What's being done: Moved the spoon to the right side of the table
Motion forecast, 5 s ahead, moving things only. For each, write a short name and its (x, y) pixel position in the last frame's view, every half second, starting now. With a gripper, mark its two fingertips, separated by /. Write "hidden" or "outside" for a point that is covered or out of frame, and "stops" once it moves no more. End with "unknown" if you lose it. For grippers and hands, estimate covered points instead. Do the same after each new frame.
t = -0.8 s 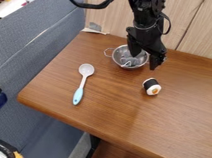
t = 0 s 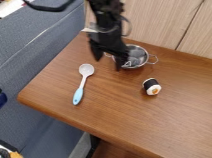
white spoon with blue handle: (83, 84) (83, 84) (83, 84) (86, 85) (87, 85) (85, 81) (104, 83) (154, 96) (156, 105) (148, 108) (149, 108)
black robot gripper: (98, 61)/(118, 71) (82, 79)/(102, 87) (73, 90)/(91, 97) (80, 91)/(90, 94) (80, 91)/(87, 94) (78, 88)/(86, 89) (96, 91)/(104, 93) (143, 103)/(152, 108) (146, 111)/(153, 116) (137, 112)/(145, 118) (138, 112)/(147, 119)

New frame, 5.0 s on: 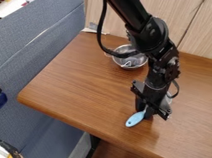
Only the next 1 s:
black robot gripper: (138, 112)/(147, 119) (129, 103)/(146, 117) (126, 94)/(146, 110)

